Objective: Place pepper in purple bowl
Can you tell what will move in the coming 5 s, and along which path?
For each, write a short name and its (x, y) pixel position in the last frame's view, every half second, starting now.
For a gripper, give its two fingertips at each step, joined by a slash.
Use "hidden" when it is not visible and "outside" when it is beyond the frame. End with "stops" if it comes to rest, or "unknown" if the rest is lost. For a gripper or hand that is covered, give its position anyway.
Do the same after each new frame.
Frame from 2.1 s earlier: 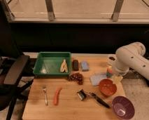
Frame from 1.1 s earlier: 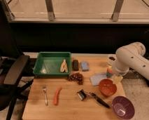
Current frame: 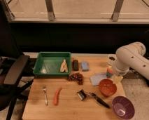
robot's right gripper: (114, 84)/(111, 70) (112, 88)/(103, 74) (110, 94)/(96, 83) (107, 92)/(93, 83) (95, 84)/(82, 77) (81, 83)/(68, 76) (81, 83)/(68, 76) (73, 85)/(59, 81) (68, 88)/(55, 86) (68, 88)/(55, 86) (65, 92)/(52, 90)

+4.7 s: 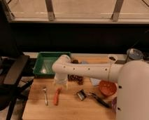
red chili pepper: (57, 96) (57, 96) (57, 96) (58, 97) (61, 95) (69, 90) (82, 87) (87, 88) (92, 88) (106, 90) (120, 96)
robot's right gripper: (67, 90)/(54, 88) (65, 93)/(52, 91) (64, 95)/(52, 94) (61, 96)/(55, 95) (60, 94)/(59, 94) (69, 87)/(68, 87) (85, 85)/(84, 84) (88, 85)/(87, 85) (90, 85)/(89, 84) (107, 87)/(106, 86) (124, 96)/(123, 95)

